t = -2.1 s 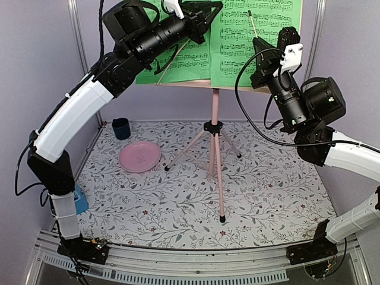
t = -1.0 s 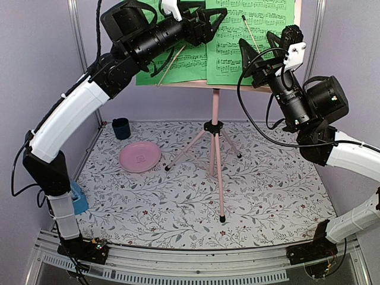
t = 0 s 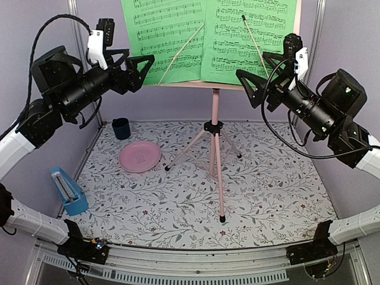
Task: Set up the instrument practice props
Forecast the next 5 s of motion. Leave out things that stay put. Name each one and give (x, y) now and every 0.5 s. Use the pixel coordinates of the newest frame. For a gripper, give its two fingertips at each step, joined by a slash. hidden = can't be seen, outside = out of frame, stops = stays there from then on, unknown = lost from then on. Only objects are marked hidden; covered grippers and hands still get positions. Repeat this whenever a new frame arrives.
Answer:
green music sheet with sparse notes: (167, 36) (164, 37) (162, 37) (159, 37) (163, 36) stops
green music sheet with dense notes: (247, 37) (244, 38) (241, 39) (239, 40) (242, 40) (243, 40) (243, 40) (243, 40) (243, 40) (247, 39) (251, 39)
robot's left gripper: (129, 52)/(153, 58) (117, 101)/(137, 104) (131, 131)/(149, 134) (134, 128)/(151, 131) (136, 129)/(153, 131) (138, 127)/(155, 130) stops
robot's right gripper: (237, 72)/(263, 55) (233, 101)/(254, 84) (239, 97)/(258, 84) (220, 97)/(241, 78) (249, 82)/(275, 70) (279, 66)/(300, 60) (291, 43)/(318, 49) (270, 38)/(301, 43) (273, 37)/(296, 40) (277, 36)/(295, 38) (281, 36)/(298, 38)

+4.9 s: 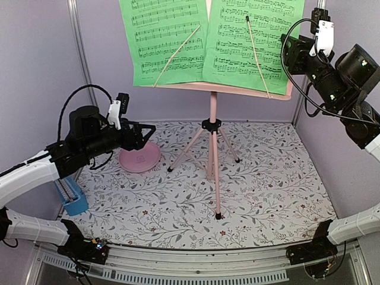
pink tripod music stand: (214, 96) (214, 96) (214, 96) (214, 96) (214, 96) (214, 96) (214, 96) (214, 95) (214, 90) (212, 82) (211, 77)
green music sheet with sparse notes: (164, 36) (164, 36) (164, 36) (164, 36) (164, 36) (164, 36) (164, 36) (165, 36) (167, 33) (169, 31) (170, 29)
green music sheet with dense notes: (251, 39) (250, 40) (250, 40) (250, 40) (250, 40) (250, 40) (250, 40) (249, 39) (246, 36) (241, 32) (237, 29)
robot's left gripper: (139, 125)/(155, 128) (140, 126)/(156, 129) (141, 125)/(156, 129) (145, 128)/(161, 132) (157, 151)/(167, 154) (163, 167)/(171, 170) (169, 155)/(178, 160) (179, 155)/(182, 159) (180, 153)/(182, 155) (180, 144)/(182, 146) (179, 135)/(181, 137)
robot's right gripper: (282, 36)/(297, 38) (273, 29)/(303, 29) (308, 41)/(330, 41) (279, 128)/(295, 119) (245, 171)/(261, 165) (226, 187)/(241, 180) (216, 192)/(231, 187) (213, 190)/(225, 187) (218, 182)/(223, 181) (221, 167)/(223, 167) (222, 152)/(224, 151)

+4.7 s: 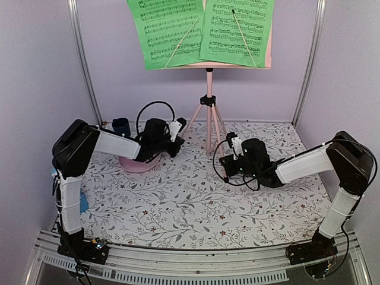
blue metronome: (70, 193) (70, 193) (70, 193) (70, 193) (70, 193) (70, 193) (70, 193) (70, 193) (74, 191) (87, 175) (135, 164)
robot's left gripper: (179, 139)/(182, 141) (179, 136)/(181, 137) (178, 138)/(183, 141) (150, 125)/(170, 131) (80, 137)/(105, 127) (48, 176)/(71, 162) (48, 182)/(70, 169) (53, 181)/(71, 170) (59, 177)/(71, 171) (70, 165)/(83, 160) (112, 140)/(126, 138)
robot's right gripper: (223, 159)/(225, 158) (222, 153)/(224, 152) (223, 158)/(227, 157) (223, 149)/(241, 145) (223, 149)/(241, 144) (223, 150)/(240, 145) (222, 149)/(239, 145) (222, 148)/(239, 144) (221, 147)/(238, 144) (221, 148)/(238, 144) (223, 144)/(239, 140)

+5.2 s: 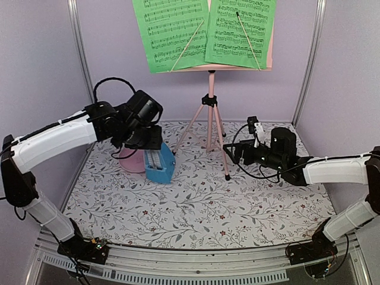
blue metronome: (159, 162) (169, 166) (179, 170) (184, 172) (185, 172) (189, 174) (192, 175) (196, 175) stops
robot's left gripper: (145, 141)/(160, 141) (169, 155)/(183, 155) (163, 145)/(189, 144) (137, 153)/(152, 150) (160, 174)/(167, 173) (182, 191)/(189, 192) (167, 177)/(179, 184) (170, 181)/(181, 194) (172, 185)/(181, 201) (177, 179)/(184, 194) (180, 181)/(184, 193)
robot's right gripper: (224, 146)/(241, 143) (225, 152)/(240, 149) (224, 153)/(239, 150) (224, 157)/(239, 153) (224, 156)/(238, 153) (222, 149)/(237, 146) (205, 148)/(221, 144) (183, 156)/(202, 150) (183, 159)/(199, 153) (186, 161)/(199, 155) (188, 161)/(201, 154)

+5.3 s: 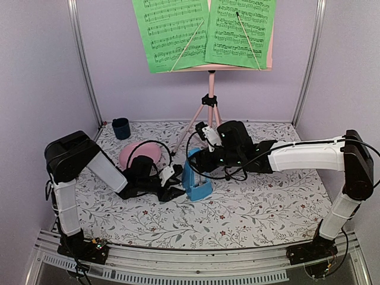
blue metronome: (197, 176) (198, 175) (198, 175) (198, 175) (198, 175) (198, 175) (195, 176) (185, 179) (181, 180) stops
robot's left gripper: (180, 182)/(184, 193) (182, 181)/(186, 191) (183, 180)/(186, 191) (181, 179)/(186, 192) (165, 179)/(172, 189) (164, 177)/(171, 183) (161, 174)/(168, 179) (154, 171)/(163, 176) (158, 175)/(174, 186) (170, 167)/(188, 178) (173, 169)/(189, 176)
robot's right gripper: (188, 161)/(201, 155) (190, 160)/(202, 154) (190, 160)/(202, 154) (188, 164)/(205, 156) (219, 152)/(230, 148) (219, 173)/(222, 172) (211, 180)/(213, 179) (193, 197)/(195, 195) (190, 203)/(197, 196) (201, 189)/(213, 179) (199, 192)/(209, 185)

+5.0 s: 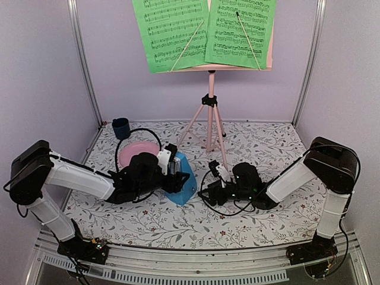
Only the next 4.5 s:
blue metronome: (180, 179) (180, 175) (181, 171) (183, 168) (183, 165) (184, 166) (184, 166) (184, 168) (185, 171) (186, 174)
robot's left gripper: (174, 169)/(188, 176) (173, 168)/(189, 177) (176, 152)/(194, 163) (178, 154)/(195, 166) (177, 149)/(195, 160) (177, 151)/(195, 162) (178, 151)/(196, 162) (177, 154)/(195, 166) (176, 155)/(194, 168) (180, 165)/(195, 176)
robot's right gripper: (199, 193)/(209, 186) (200, 193)/(210, 186) (195, 186)/(203, 178) (192, 178)/(197, 173) (191, 180)/(196, 176) (192, 180)/(196, 176) (194, 176)/(195, 176) (195, 180)/(195, 180) (198, 177)/(198, 177) (206, 182)/(212, 176)

